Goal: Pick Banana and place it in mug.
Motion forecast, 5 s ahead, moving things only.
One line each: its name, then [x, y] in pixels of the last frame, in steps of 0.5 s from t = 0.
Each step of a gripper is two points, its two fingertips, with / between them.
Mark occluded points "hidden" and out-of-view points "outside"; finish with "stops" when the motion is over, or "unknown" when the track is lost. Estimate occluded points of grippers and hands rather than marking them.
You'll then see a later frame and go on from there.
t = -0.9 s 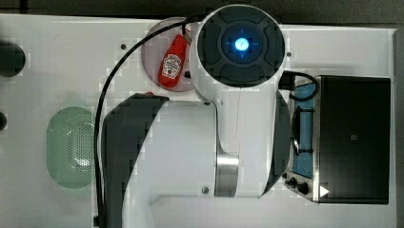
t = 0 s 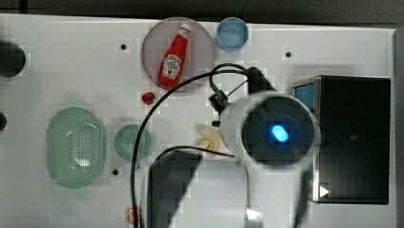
peeled yellow banana: [211, 140] hidden hidden hidden hidden [214, 140] hidden hidden [114, 160] hidden hidden
gripper: [246, 138]/[221, 108] [225, 155]/[200, 142] [226, 138]/[201, 133] [226, 139]/[204, 136] [218, 136]/[206, 134] [224, 131]/[211, 129] [201, 132]/[185, 130] [151, 150]/[136, 146] [124, 151]/[110, 145] [138, 156]/[117, 146] [147, 159]/[122, 146]

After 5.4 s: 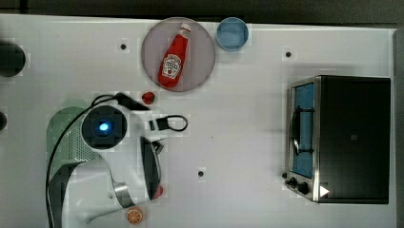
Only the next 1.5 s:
gripper: [153, 143]/[127, 126] [227, 130]/[204, 99] [270, 146]/[245, 106] [242, 152]/[212, 116]

